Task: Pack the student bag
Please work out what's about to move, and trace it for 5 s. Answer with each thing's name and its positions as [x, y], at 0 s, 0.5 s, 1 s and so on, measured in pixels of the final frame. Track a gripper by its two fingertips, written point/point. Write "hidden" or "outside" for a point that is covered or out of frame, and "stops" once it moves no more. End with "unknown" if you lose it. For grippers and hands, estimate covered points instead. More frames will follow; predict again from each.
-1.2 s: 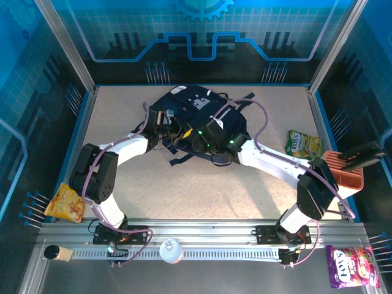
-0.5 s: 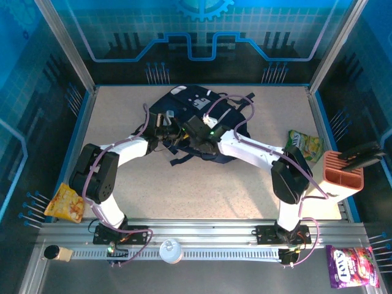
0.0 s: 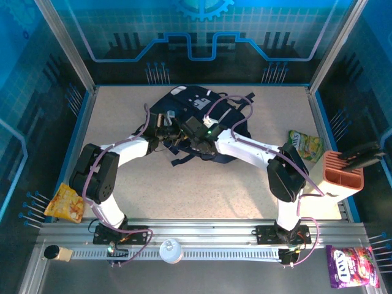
navy blue backpack: [199, 124] [198, 124] [197, 124] [196, 123] [188, 123] [176, 125] [175, 126] [175, 126] [176, 125] [179, 124] [183, 123]
robot's left gripper: [184, 125]/[184, 124] [184, 126]/[185, 125] [184, 126]/[184, 126] [180, 125]/[181, 125] [154, 124]/[157, 117] [141, 142]/[147, 131] [144, 141]/[147, 135] [147, 139]/[147, 138] [147, 139]/[147, 139] [147, 133]/[147, 133] [143, 132]/[143, 132]
robot's right gripper: [201, 142]/[205, 144] [212, 147]/[213, 147] [213, 147]/[216, 147] [223, 142]/[223, 142] [203, 142]/[203, 142] [167, 142]/[167, 142] [165, 144]/[165, 143] [169, 147]/[169, 147] [201, 141]/[201, 141] [209, 139]/[209, 139] [211, 140]/[211, 140]

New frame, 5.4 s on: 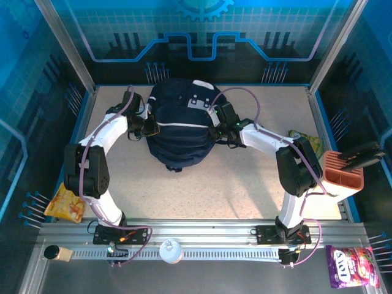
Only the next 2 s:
robot's left gripper: [144, 131]/[144, 131] [127, 120]/[143, 112] [95, 150]/[114, 135] [98, 150]/[117, 138] [105, 145]/[125, 135]
robot's right gripper: [213, 129]/[215, 128] [225, 117]/[245, 114] [259, 130]/[282, 132] [263, 141]/[285, 142] [254, 142]/[274, 140]

